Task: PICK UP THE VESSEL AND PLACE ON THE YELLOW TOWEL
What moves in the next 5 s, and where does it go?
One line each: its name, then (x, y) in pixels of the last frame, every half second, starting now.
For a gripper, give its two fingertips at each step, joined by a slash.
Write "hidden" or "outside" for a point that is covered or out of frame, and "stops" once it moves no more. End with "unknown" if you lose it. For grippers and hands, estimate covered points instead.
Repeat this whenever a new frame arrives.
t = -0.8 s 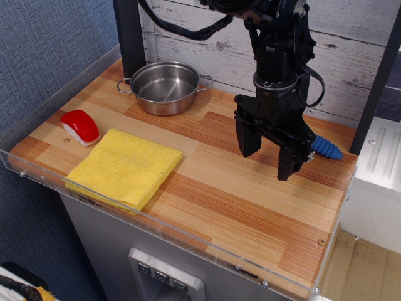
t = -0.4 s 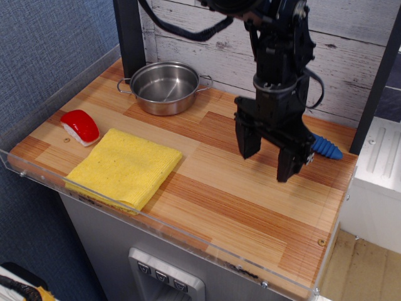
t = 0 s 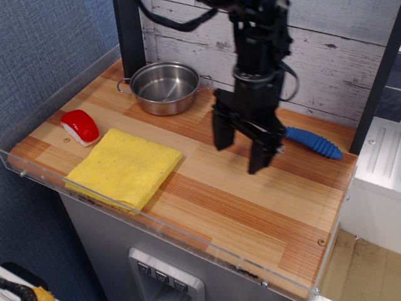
silver two-handled pot: (165, 88) (165, 88) (165, 88) (165, 88) (164, 88) (161, 85) (157, 79) (152, 90) (143, 123) (133, 144) (124, 150)
black robot gripper: (224, 147)/(256, 171) (186, 113)/(211, 135) (164, 87)/(183, 109) (163, 93)/(181, 114) (164, 105)/(178, 122) (166, 107)/(172, 115) (164, 98)/(169, 106) (164, 110)/(170, 118) (161, 145)/(167, 154) (149, 166)/(158, 178) (136, 170)/(150, 186)

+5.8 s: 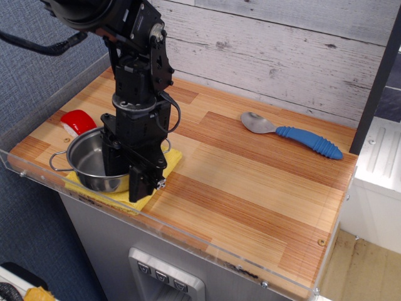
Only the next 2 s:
black robot gripper: (116, 177)/(138, 199) (121, 152)/(151, 178) (126, 119)/(159, 145) (118, 96)/(153, 116) (107, 80)/(143, 94)

